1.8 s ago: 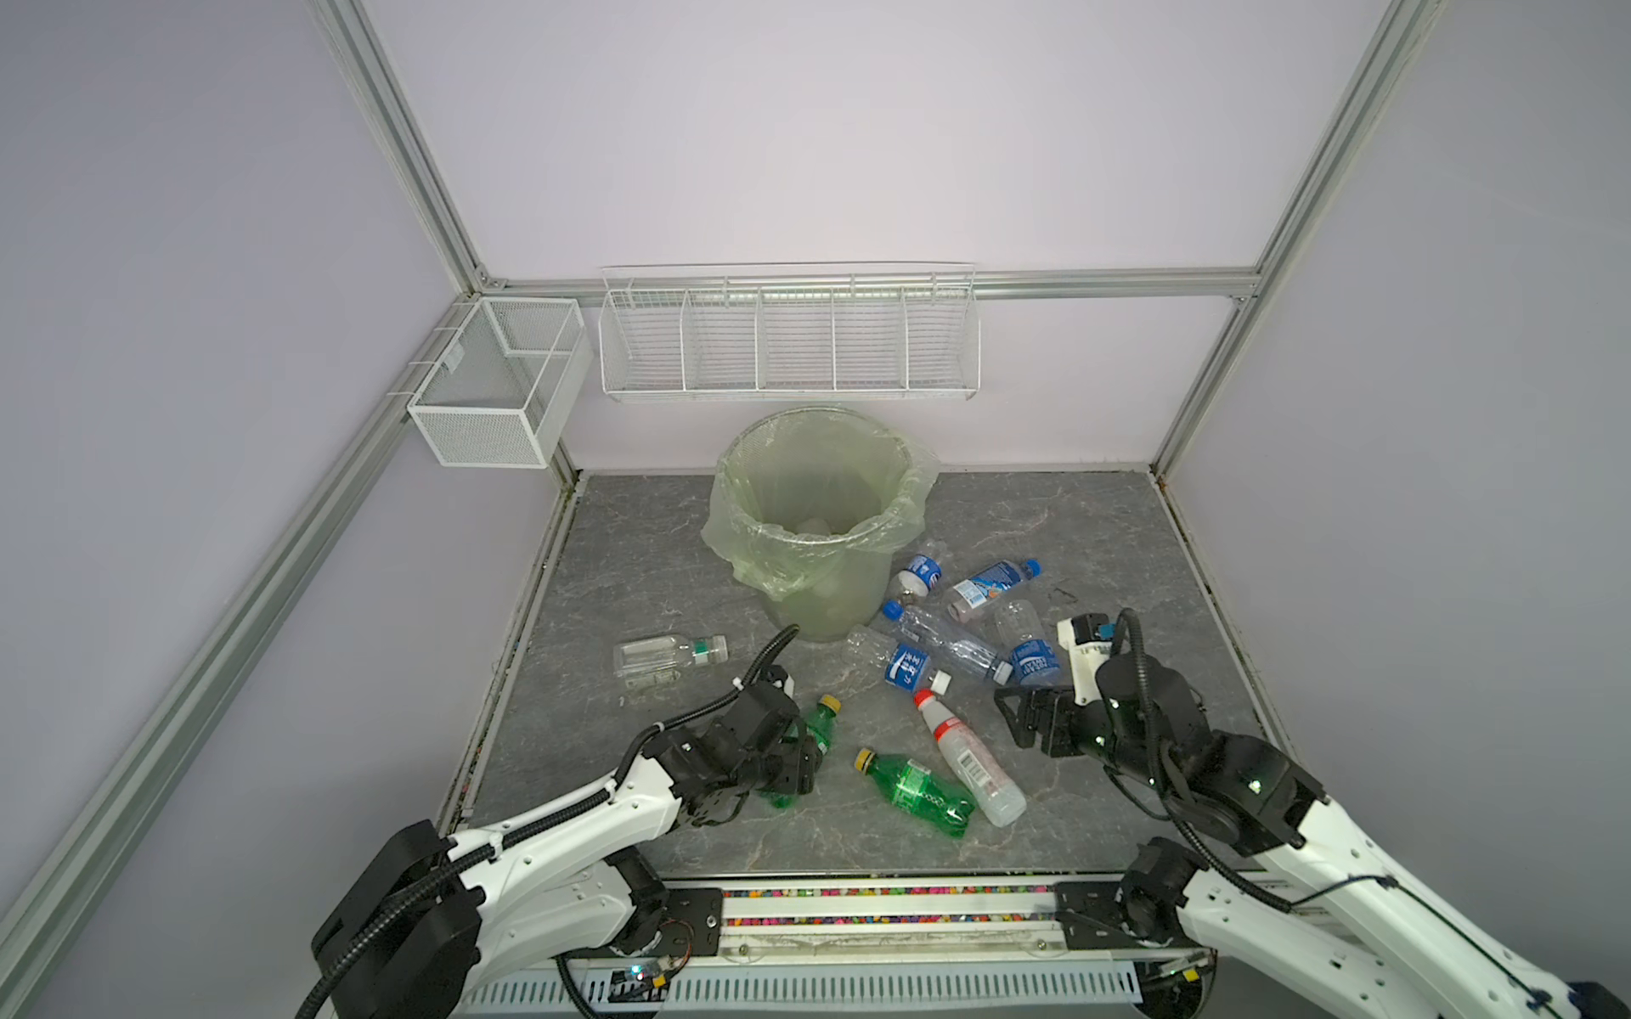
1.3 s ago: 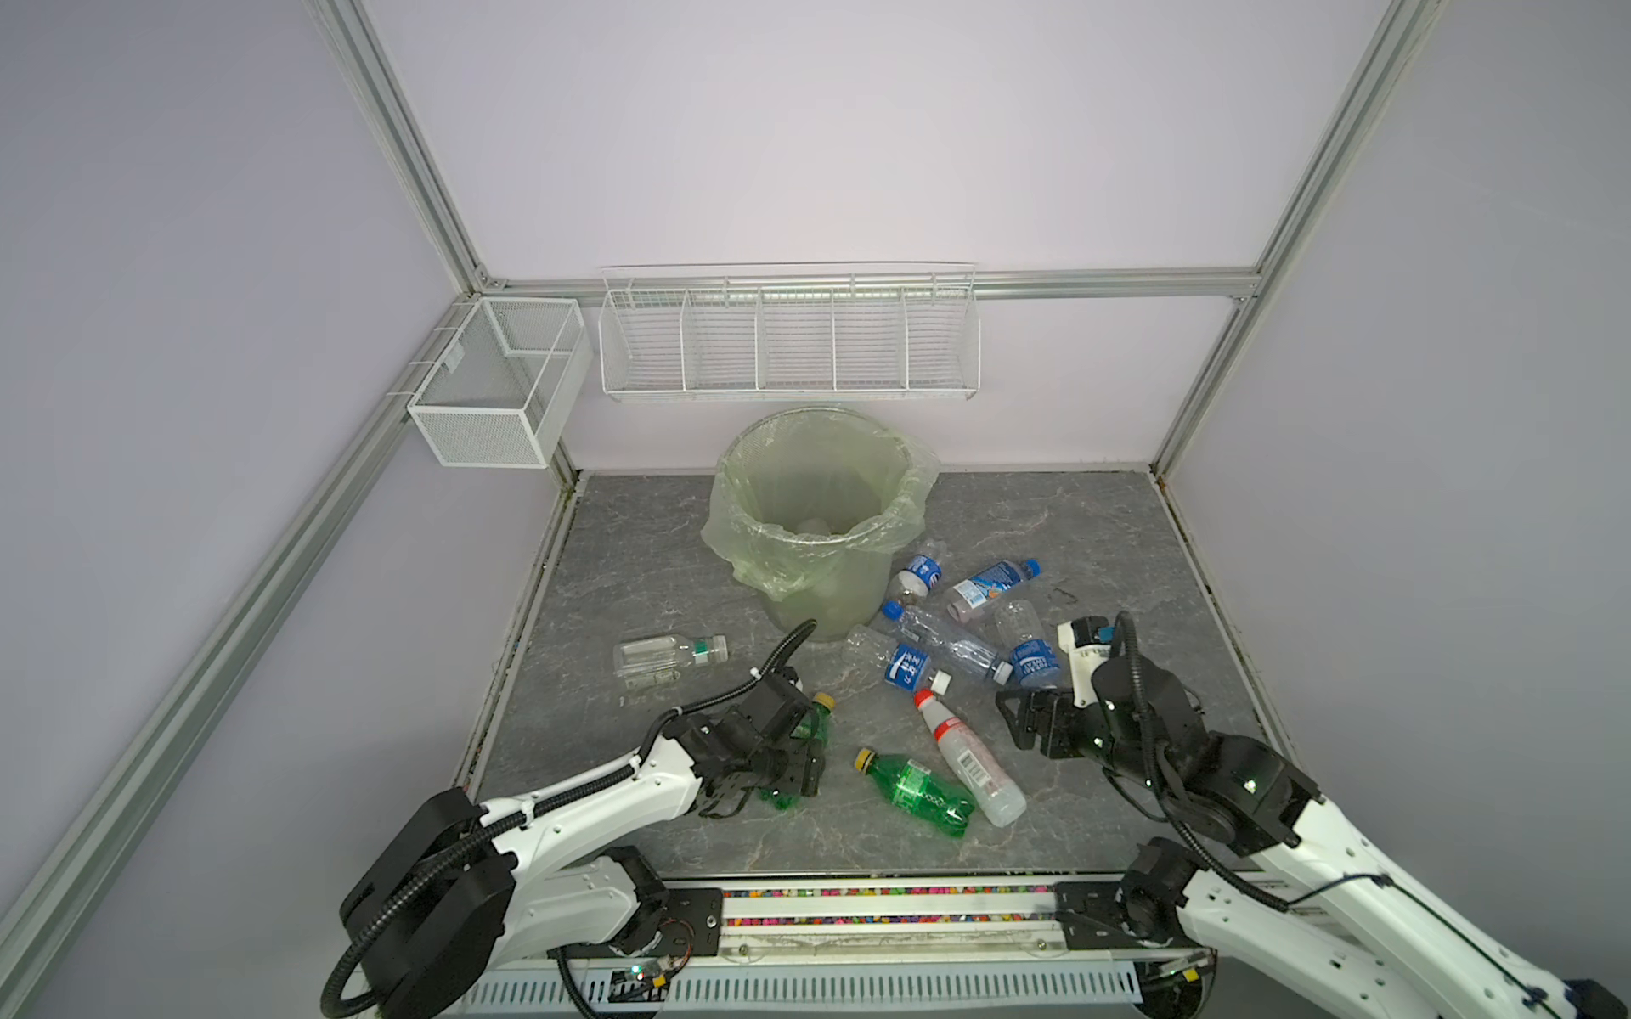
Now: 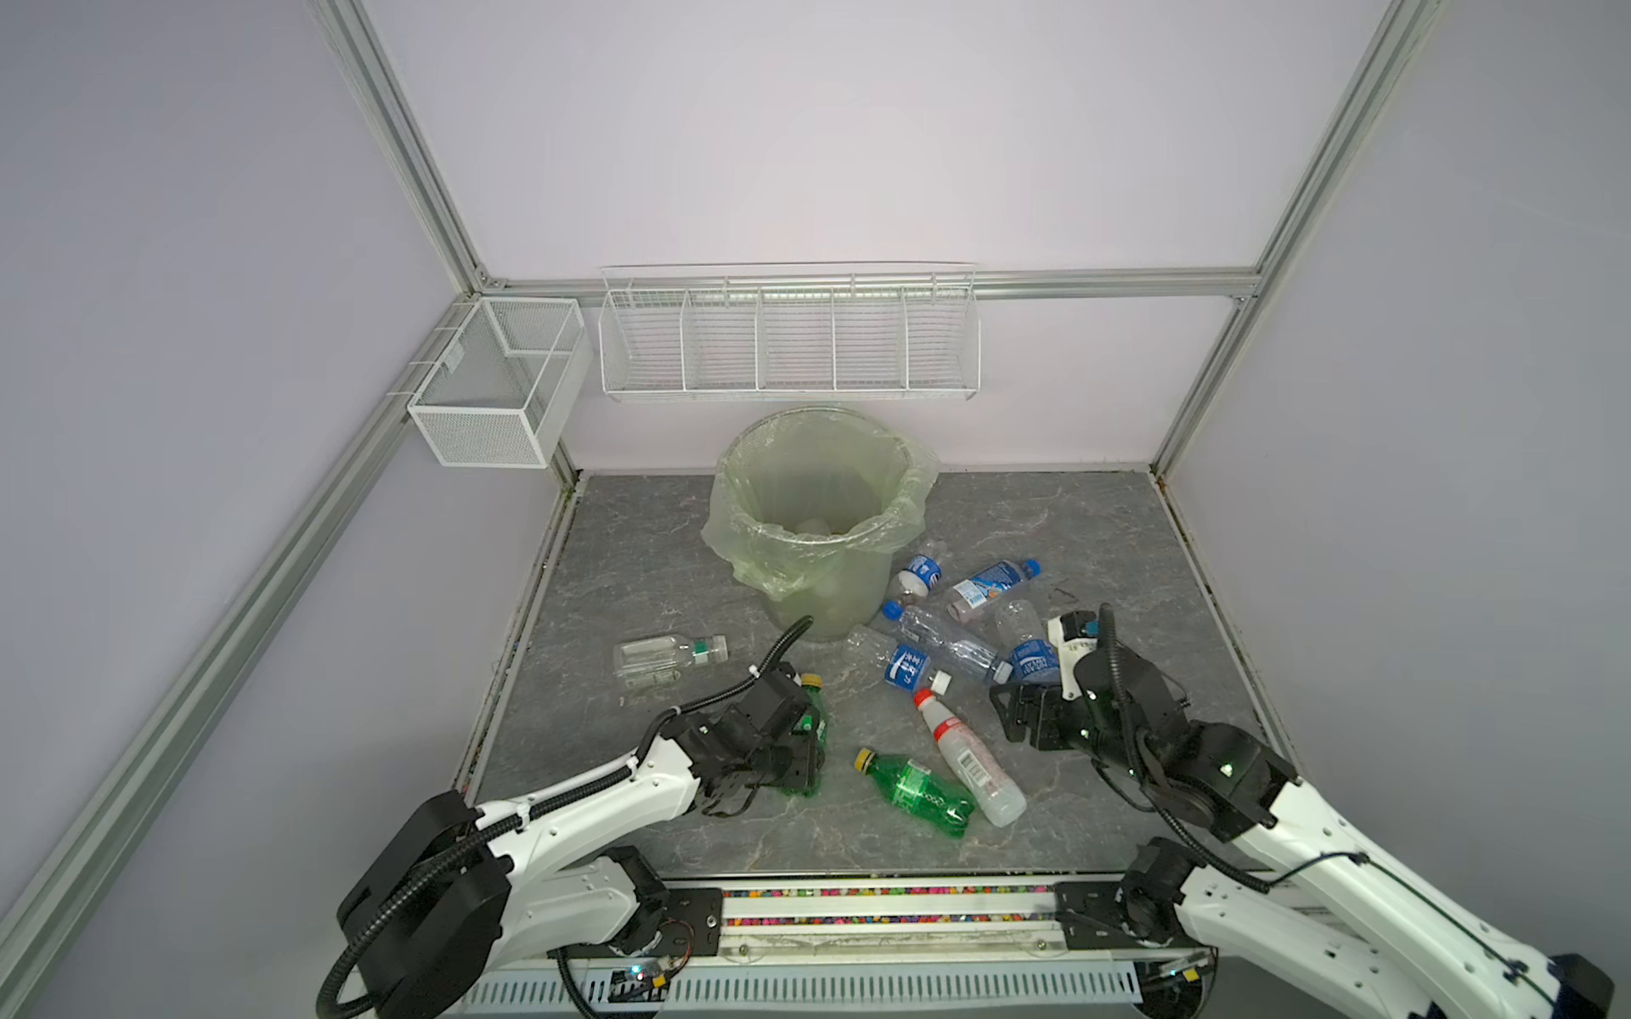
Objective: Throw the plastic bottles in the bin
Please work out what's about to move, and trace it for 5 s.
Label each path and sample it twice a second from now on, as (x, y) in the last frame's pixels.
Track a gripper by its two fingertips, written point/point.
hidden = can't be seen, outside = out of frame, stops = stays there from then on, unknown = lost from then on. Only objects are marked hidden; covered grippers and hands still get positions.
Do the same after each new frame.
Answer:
green bottle with yellow cap: (803, 739) (801, 708) (794, 682) (785, 661) (764, 637) (755, 594) (784, 562) (821, 535) hidden hidden hidden
robot's left gripper: (786, 758)/(820, 759) (794, 733)/(825, 733) (774, 706)/(805, 704) (774, 685)/(804, 683) (758, 671)/(787, 669) (746, 626)/(777, 622) (781, 469)/(830, 452) (775, 475)/(840, 457) (753, 547)/(818, 542) (733, 601)/(798, 596) (735, 664)/(795, 651)
robot's right gripper: (992, 692)/(1047, 691) (1019, 696)/(1078, 698) (1034, 691)/(1095, 694) (1032, 685)/(1093, 688) (1037, 684)/(1100, 687) (1031, 675)/(1095, 678) (1019, 669)/(1084, 668) (1017, 679)/(1079, 674) (992, 692)/(1052, 681) (973, 700)/(1031, 689) (947, 717)/(1000, 695)

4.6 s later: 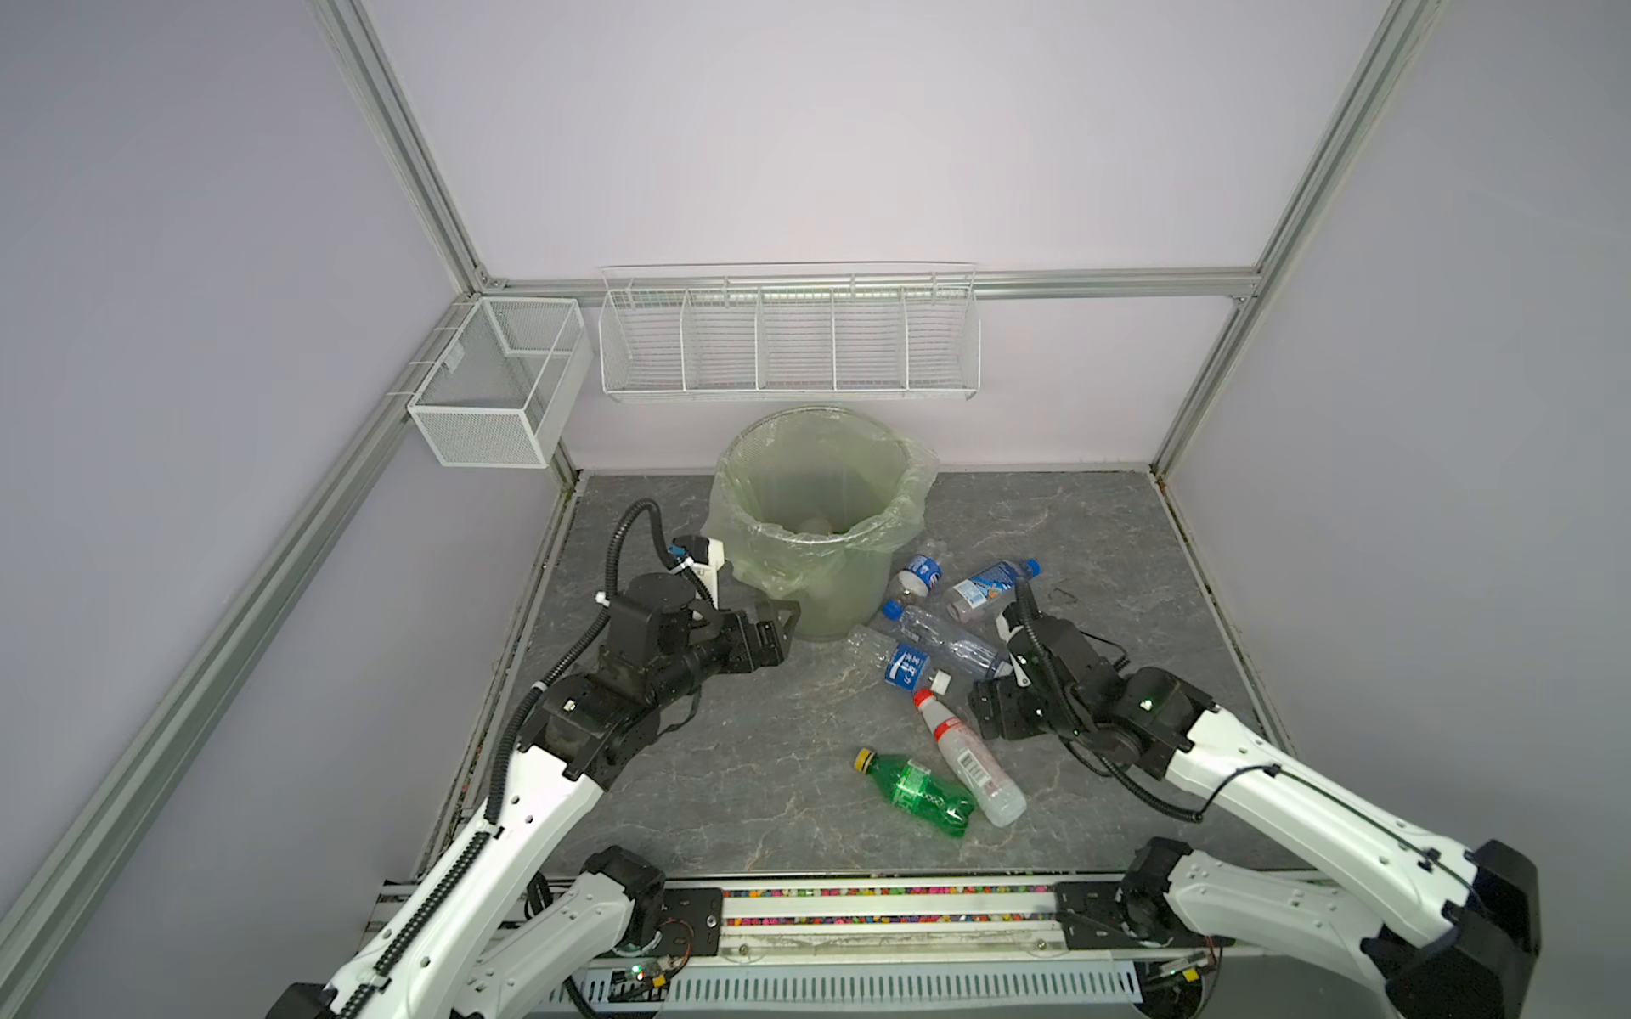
green bottle with yellow cap: (917, 792) (917, 792) (917, 792) (917, 792) (917, 792) (916, 793) (915, 795) (910, 788) (905, 780) (902, 756) (909, 724)
robot's left gripper: (734, 614)/(797, 608) (737, 668)/(797, 653) (721, 693)/(783, 669) (710, 697)/(774, 672) (705, 692)/(768, 668) (705, 696)/(769, 673) (704, 698)/(769, 676) (703, 698)/(768, 675) (701, 697)/(765, 673) stops
robot's right gripper: (970, 701)/(1028, 689) (944, 718)/(998, 695) (915, 751)/(963, 718) (898, 771)/(943, 733) (902, 802)/(947, 759) (907, 819)/(954, 772) (908, 825)/(951, 780) (911, 818)/(940, 785) (902, 807)/(928, 780) (892, 790)/(916, 765) (898, 753)/(925, 734)

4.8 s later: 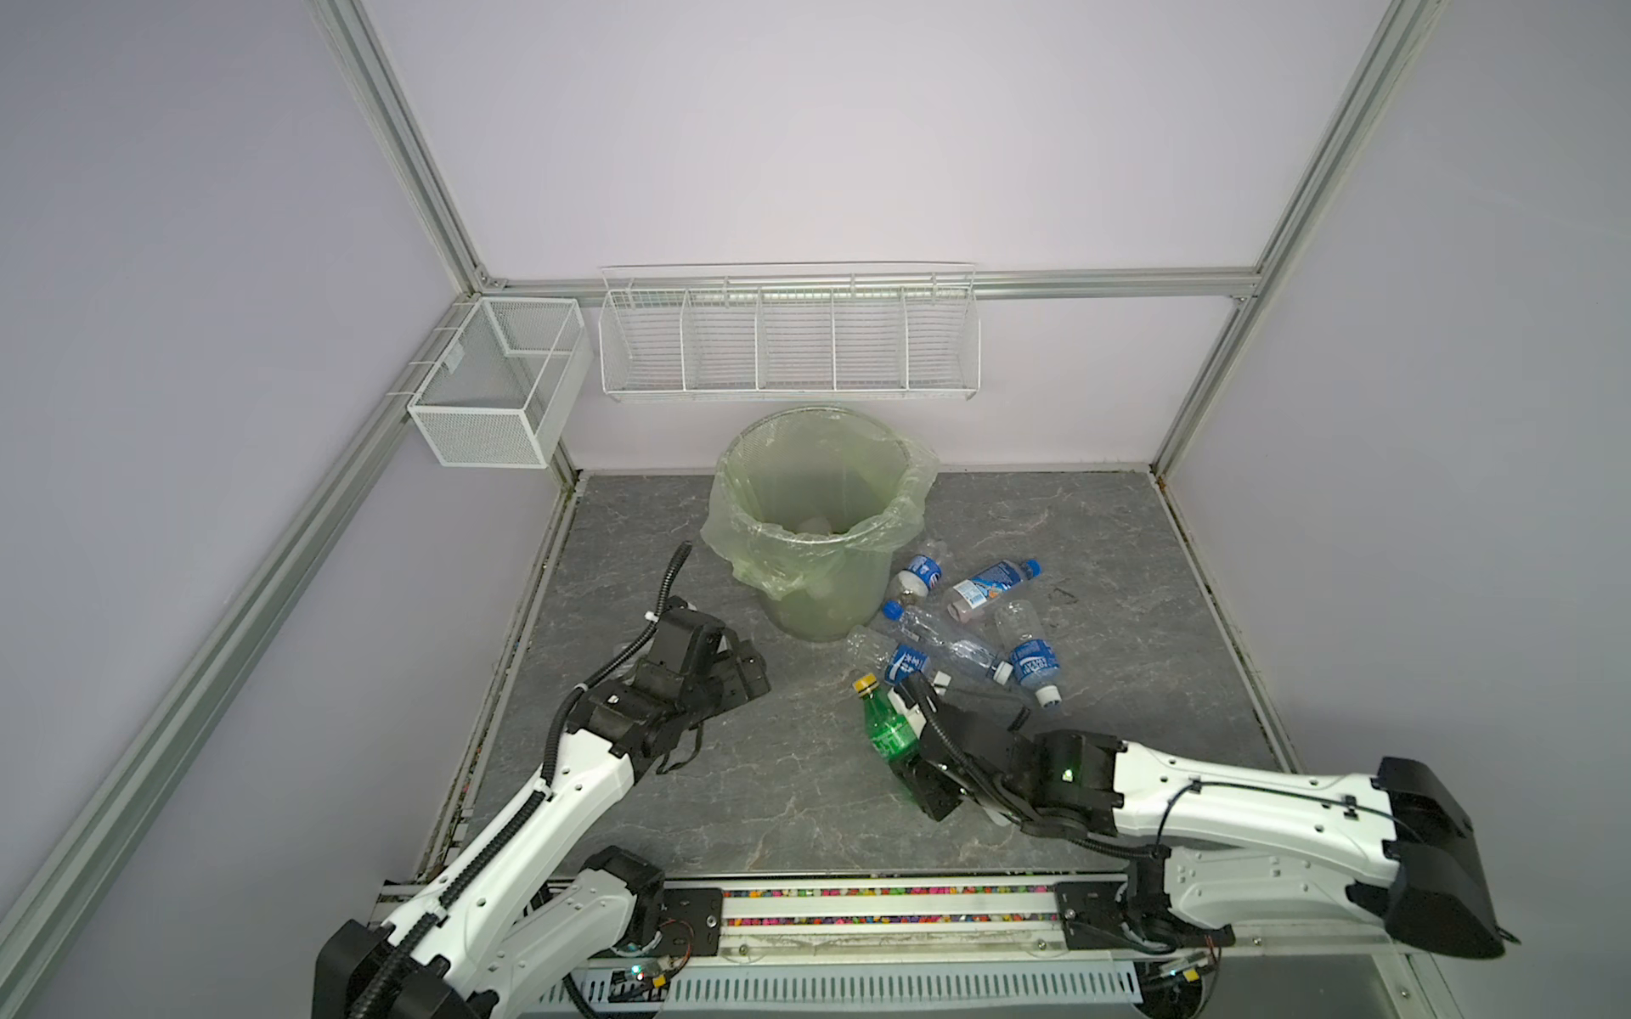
green bottle with yellow cap: (900, 739) (927, 695) (975, 660) (997, 631) (1004, 601) (951, 544) (898, 487) (856, 494) (838, 523) stops
robot's left gripper: (698, 691)/(761, 663) (697, 691)/(761, 663) (694, 697)/(757, 668) (694, 699)/(757, 670) (697, 695)/(760, 667) (696, 695)/(759, 666) (681, 694)/(744, 663) (674, 683)/(737, 651) (667, 683)/(730, 649) (663, 686)/(726, 650) (646, 696)/(706, 650)
robot's right gripper: (893, 766)/(920, 745) (912, 727)/(940, 713) (960, 682)/(989, 675) (992, 676)/(1024, 670) (987, 631)/(1021, 621) (950, 564)/(982, 555) (921, 565)/(953, 554) (821, 456)/(880, 440) (909, 535)/(966, 517) (960, 599)/(1016, 583) (980, 640)/(1037, 629)

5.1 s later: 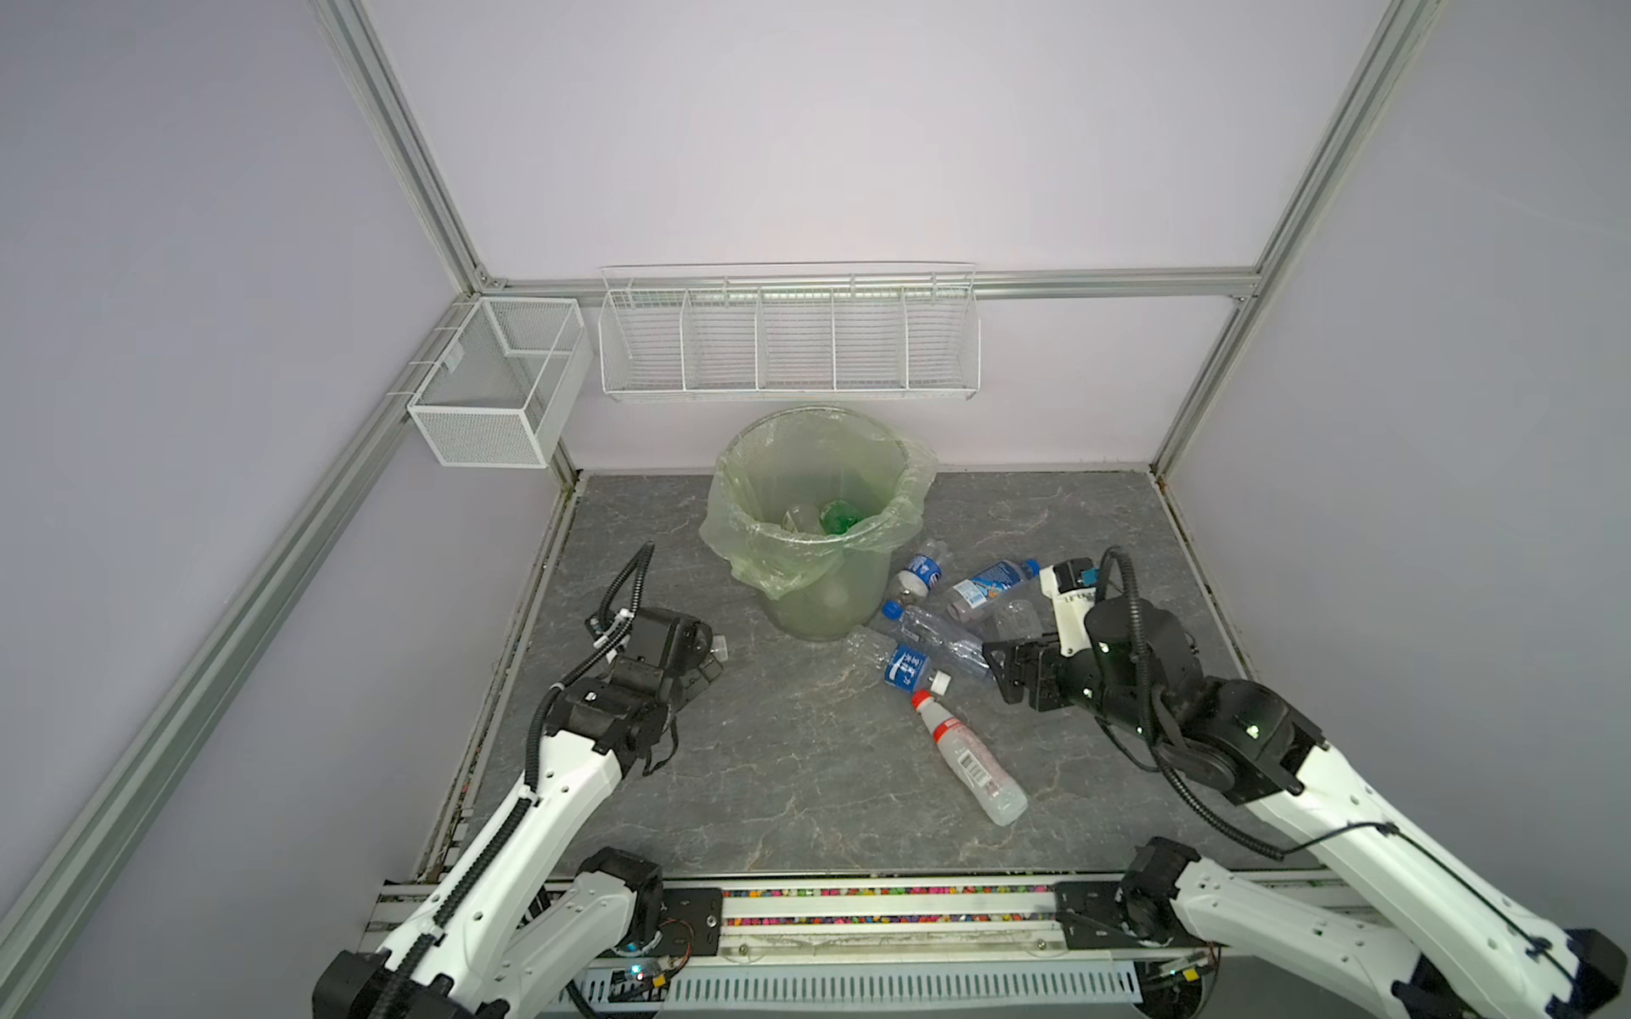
robot's left gripper: (639, 703)/(697, 655) (622, 716)/(675, 660) (607, 721)/(654, 658) (615, 709)/(648, 643) (626, 701)/(640, 630) (644, 695)/(650, 628) (649, 695)/(657, 636) (648, 706)/(656, 651) (649, 699)/(657, 658) (634, 689)/(645, 654) (624, 679)/(643, 645)
robot's right gripper: (984, 648)/(1042, 639) (1005, 661)/(1063, 658) (1012, 668)/(1069, 667) (1011, 676)/(1068, 677) (1026, 679)/(1083, 682) (1032, 680)/(1090, 684) (1040, 681)/(1098, 688) (1045, 684)/(1103, 692) stops

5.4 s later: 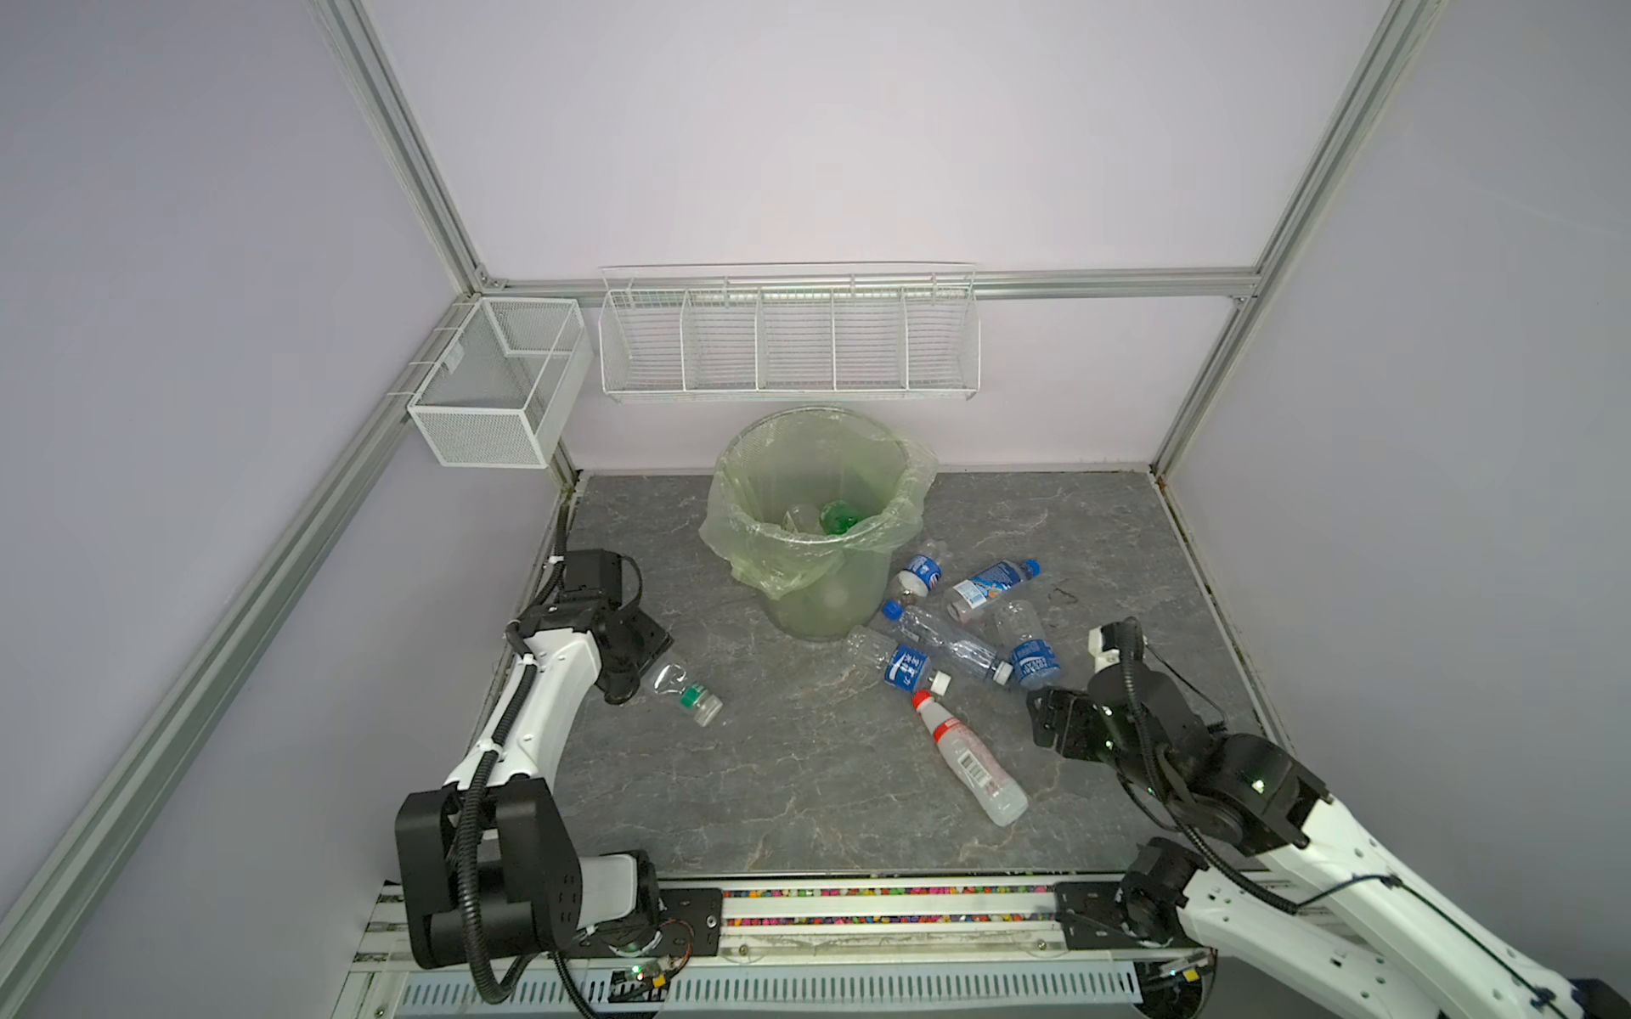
clear bottle with green label: (675, 685) (703, 662) (716, 622) (724, 632) (753, 536) (783, 489) (795, 523) stops
robot's left gripper: (638, 675)/(663, 645) (674, 642)/(698, 618) (691, 602)/(710, 580) (699, 611)/(714, 589) (698, 529)/(714, 503) (745, 458)/(784, 406) (651, 450)/(716, 412) (634, 545)/(699, 512) (631, 602)/(695, 568) (653, 639)/(711, 607) (660, 665)/(716, 631)
robot's right gripper: (1029, 697)/(1090, 705) (1005, 701)/(1063, 706) (1000, 702)/(1058, 706) (999, 702)/(1058, 705) (999, 701)/(1058, 704) (1011, 697)/(1071, 701) (1012, 700)/(1073, 703) (1008, 699)/(1066, 700) (979, 730)/(1036, 721) (960, 758)/(1015, 743) (950, 775)/(1004, 758)

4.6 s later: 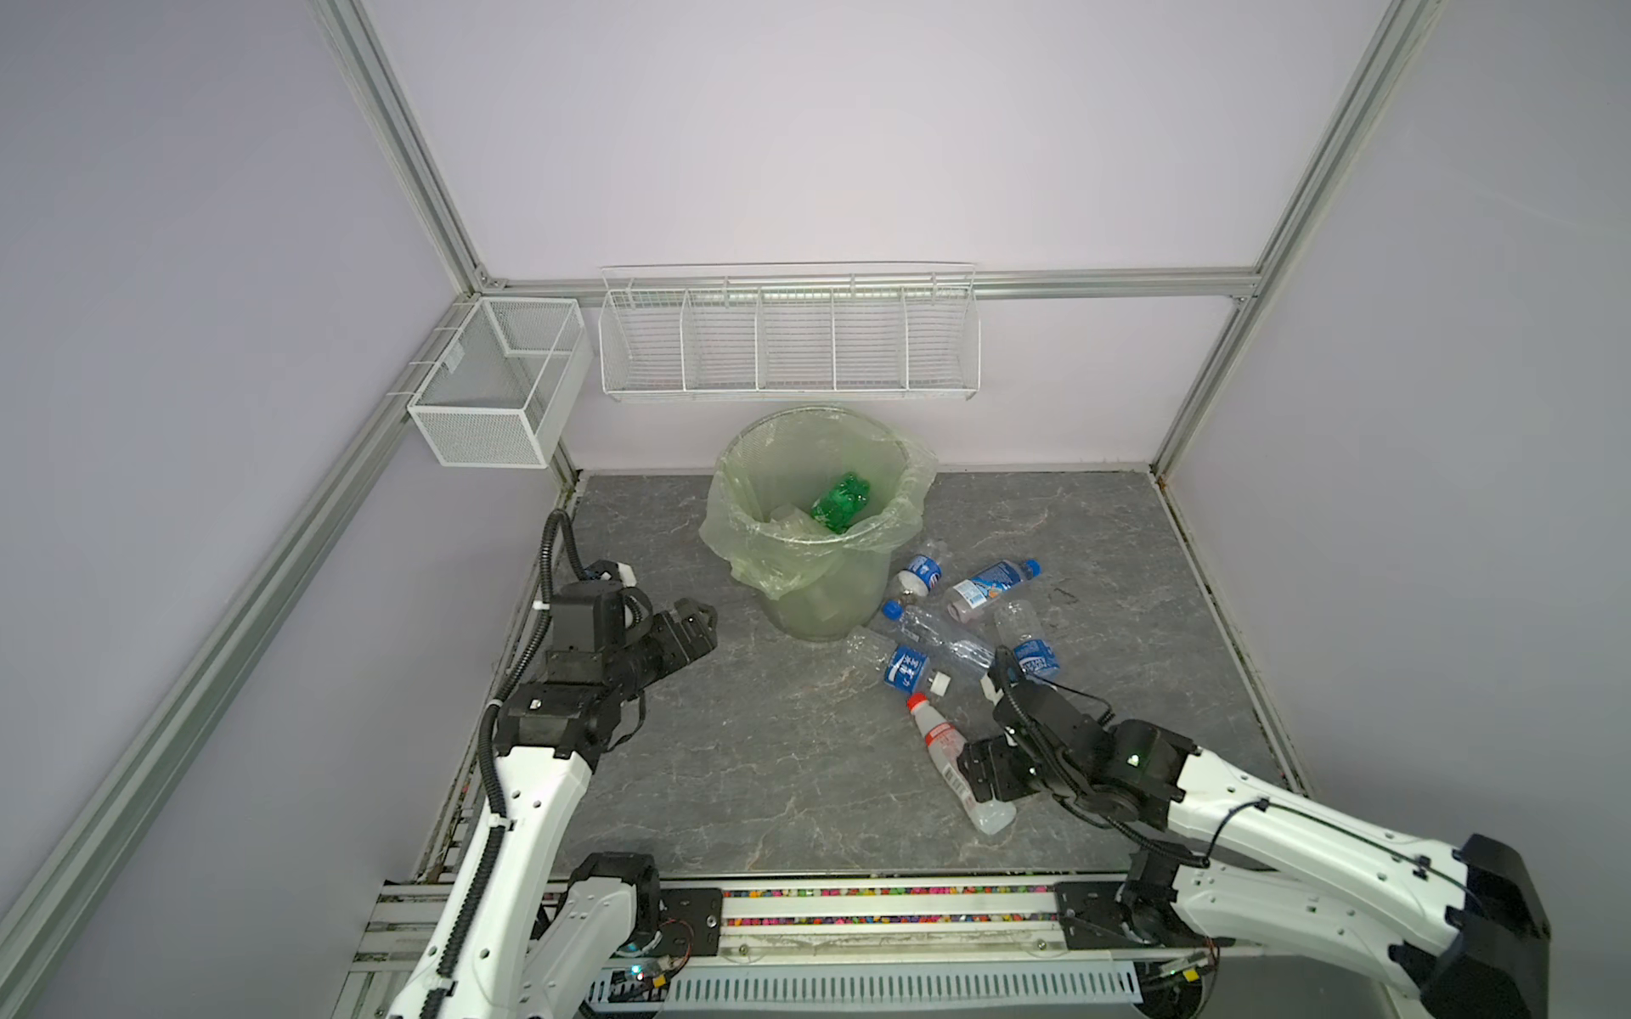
white bottle with red cap: (963, 767) (963, 767) (963, 767) (963, 767) (963, 767) (958, 770) (951, 771) (951, 754) (957, 735) (952, 691) (951, 648)
robot's left gripper: (655, 646)/(713, 613) (661, 668)/(716, 635) (660, 671)/(715, 637) stops
robot's right gripper: (959, 764)/(1013, 749) (944, 771)/(998, 753) (906, 741)/(960, 721) (899, 732)/(957, 709) (907, 733)/(947, 715) (909, 731)/(935, 720) (906, 721)/(927, 714) (909, 699)/(931, 693) (920, 677)/(941, 671) (923, 633)/(944, 628) (921, 596)/(943, 589)

